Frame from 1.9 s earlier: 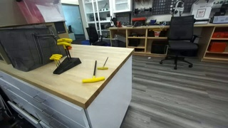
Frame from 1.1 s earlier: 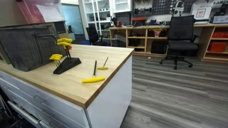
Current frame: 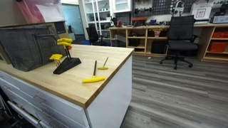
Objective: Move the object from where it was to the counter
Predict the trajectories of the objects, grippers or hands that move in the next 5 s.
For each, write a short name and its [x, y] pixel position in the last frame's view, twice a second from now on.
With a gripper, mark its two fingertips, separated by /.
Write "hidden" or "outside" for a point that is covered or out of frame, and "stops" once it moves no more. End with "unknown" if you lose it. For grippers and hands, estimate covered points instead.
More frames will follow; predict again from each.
gripper: outside [12, 16]/[10, 18] [31, 11]/[31, 12] [39, 14]/[42, 15] [41, 15]/[44, 16] [44, 20]/[48, 21] [51, 26]/[57, 26] [58, 31]/[66, 30] [60, 34]/[68, 32] [61, 40]/[70, 38] [60, 39]/[68, 37]

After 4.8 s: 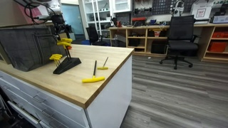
large yellow T-handle hex key: [66, 46] [66, 46] [66, 46] [66, 46] [66, 46] [66, 46] [66, 44] [64, 36] [62, 28] [64, 26] [70, 30]
gripper: [60, 41]/[69, 39] [63, 38]/[68, 37] [64, 39]/[70, 37] [61, 38]/[69, 36] [62, 40]/[70, 37] [64, 41]/[69, 40] [64, 41]/[66, 41] [57, 34]/[59, 33] [53, 24]/[55, 23] [61, 17]/[64, 16] [68, 23]/[71, 22]

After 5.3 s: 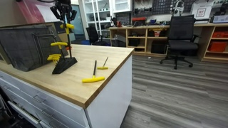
large yellow T-handle hex key: [68, 35] [65, 41] [68, 44] [72, 50] [75, 55] [78, 49] [81, 41] [84, 43] [85, 51] [85, 52] [85, 56]
gripper: [66, 28]/[70, 28] [64, 33]/[68, 34] [67, 37]/[71, 38] [71, 43]/[75, 44] [75, 48]/[79, 49] [79, 45]/[83, 45] [78, 34]/[81, 34] [80, 38]/[83, 37] [81, 45]/[84, 45] [82, 46]/[85, 46] [81, 49]/[84, 49]

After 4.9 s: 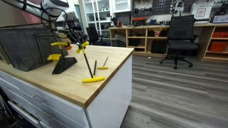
large yellow T-handle hex key: [85, 55] [84, 57] [86, 63] [88, 68] stops
gripper: [81, 49]/[84, 49] [81, 51]/[84, 51] [80, 53]/[85, 53] [77, 53]/[87, 53] [74, 44]/[84, 44] [65, 29]/[74, 30] [51, 23]/[61, 24] [40, 22]/[51, 23] [35, 22]/[46, 23] [24, 24]/[32, 27] [19, 19]/[22, 27]

